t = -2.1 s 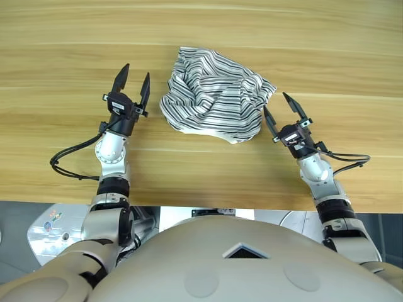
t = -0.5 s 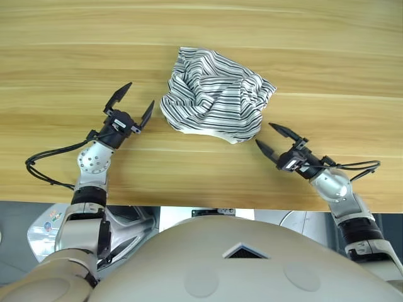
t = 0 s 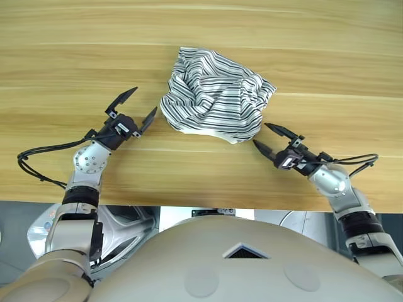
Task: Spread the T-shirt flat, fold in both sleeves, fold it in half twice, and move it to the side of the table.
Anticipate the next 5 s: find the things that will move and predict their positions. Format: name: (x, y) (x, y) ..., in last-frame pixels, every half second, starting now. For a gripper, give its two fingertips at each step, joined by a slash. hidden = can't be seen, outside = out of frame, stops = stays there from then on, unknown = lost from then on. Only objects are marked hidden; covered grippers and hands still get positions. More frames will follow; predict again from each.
black-and-white striped T-shirt: (216, 96) (216, 96) (216, 95) (217, 94) (217, 94) (218, 93) (220, 91) (224, 84) (233, 71) stops
left gripper: (138, 87)/(157, 106) (142, 94)/(161, 113) (145, 98)/(160, 117) (167, 110)/(177, 131) (188, 121)/(197, 142) (207, 134)/(214, 155) (218, 115)/(227, 136) (228, 109)/(236, 128) (230, 105)/(238, 124) (230, 93)/(236, 108) (203, 91)/(206, 97)
right gripper: (264, 123)/(253, 140) (255, 121)/(245, 140) (259, 120)/(257, 128) (263, 106)/(263, 112) (268, 80)/(266, 85) (275, 50)/(271, 54) (270, 48)/(266, 53) (278, 34)/(273, 39) (300, 0)/(292, 0) (297, 0)/(290, 0) (306, 0)/(300, 2)

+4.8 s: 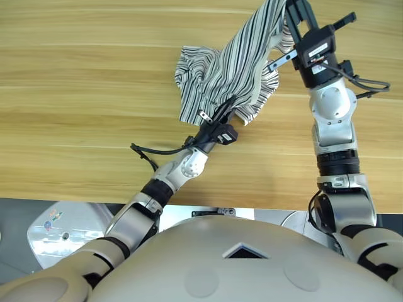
black-and-white striped T-shirt: (234, 68) (234, 67) (210, 118) (219, 70) (214, 95) (210, 118) (208, 108) (206, 50) (206, 36) (211, 101) (209, 89)
left gripper: (236, 96)/(237, 104) (154, 84)/(158, 87) (161, 132)/(162, 137) (169, 58)/(169, 62) (181, 115)/(181, 119) (191, 162)/(191, 166) (196, 179)/(195, 184) outside outside (185, 155)/(186, 160) (153, 128)/(160, 136)
right gripper: (295, 0)/(288, 0) (323, 1)/(319, 5) (252, 159)/(254, 164) (267, 38)/(266, 43) (247, 120)/(247, 124) (237, 172)/(238, 177) (240, 177)/(241, 182) outside outside (243, 161)/(242, 166) (267, 143)/(263, 150)

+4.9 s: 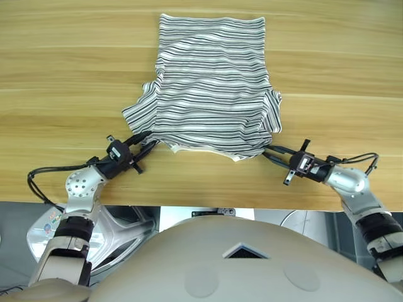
black-and-white striped T-shirt: (209, 89) (209, 89) (208, 89) (206, 91) (204, 93) (208, 93) (204, 94) (218, 103) (219, 102) (221, 100) (224, 103)
left gripper: (152, 131)/(157, 140) (159, 113)/(170, 121) (167, 94)/(182, 102) (168, 87)/(185, 94) (166, 88)/(183, 93) (164, 86)/(181, 91) (159, 87)/(177, 89) (173, 96)/(191, 101) (128, 75)/(150, 75) (84, 53)/(108, 50) (62, 64)/(91, 66)
right gripper: (265, 146)/(262, 152) (273, 129)/(267, 139) (281, 113)/(272, 125) (279, 110)/(269, 123) (269, 116)/(261, 128) (303, 105)/(291, 116) (351, 77)/(333, 89) (271, 68)/(257, 82) (271, 68)/(257, 78) (271, 68)/(258, 75) (353, 19)/(328, 21)

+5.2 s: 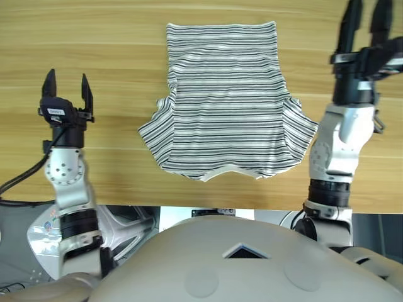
left gripper: (53, 69)/(84, 73) (87, 86)/(108, 93) (120, 103)/(132, 113) (147, 116)/(150, 127) (145, 114)/(147, 120) (156, 113)/(157, 118) (180, 119)/(180, 125) (179, 115)/(183, 125) (162, 105)/(168, 114) (145, 96)/(154, 103) (132, 88)/(142, 94)
right gripper: (385, 0)/(356, 0) (392, 0)/(369, 0) (398, 0)/(381, 0) (402, 0)/(389, 0) (402, 0)/(385, 0) (402, 0)/(379, 0) (402, 0)/(373, 0) (396, 8)/(368, 9) (362, 47)/(342, 52) (328, 86)/(317, 96) (297, 118)/(294, 131)

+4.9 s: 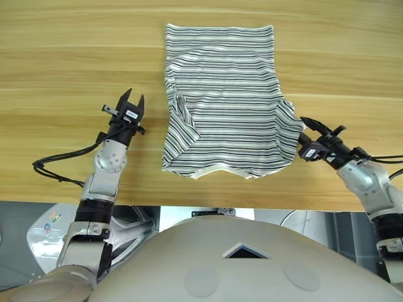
left gripper: (132, 88)/(142, 94) (132, 88)/(143, 94) (133, 89)/(144, 94) (135, 88)/(146, 94) (138, 87)/(150, 93) (142, 86)/(153, 92) (148, 85)/(159, 91) (167, 85)/(178, 92) (172, 84)/(182, 91) (178, 80)/(187, 88) (184, 75)/(192, 85)
right gripper: (300, 117)/(296, 131) (286, 121)/(284, 132) (272, 126)/(272, 133) (260, 125)/(260, 132) (254, 115)/(248, 126) (256, 107)/(247, 121) (280, 104)/(270, 115) (234, 94)/(227, 107) (296, 72)/(281, 85) (269, 87)/(258, 99) (243, 103)/(235, 114)

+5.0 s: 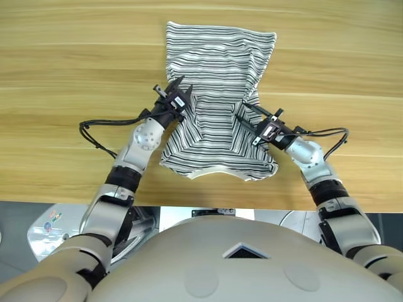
black-and-white striped T-shirt: (219, 101) (225, 95) (225, 96) (229, 95) (229, 96) (226, 95) (224, 93) stops
left gripper: (184, 75)/(192, 85) (186, 74)/(195, 83) (193, 76)/(200, 87) (164, 58)/(177, 67) (146, 99)/(154, 108) (148, 134)/(150, 144) (157, 138)/(158, 148) (163, 136)/(164, 147) (169, 133)/(169, 145) (174, 132)/(173, 145) (176, 139)/(175, 150)
right gripper: (243, 103)/(235, 114) (255, 77)/(246, 87) (266, 74)/(256, 85) (329, 35)/(309, 47) (321, 89)/(308, 99) (298, 142)/(293, 150) (296, 152)/(293, 161) (282, 153)/(280, 164) (265, 151)/(263, 166) (251, 148)/(251, 165) (254, 143)/(256, 158)

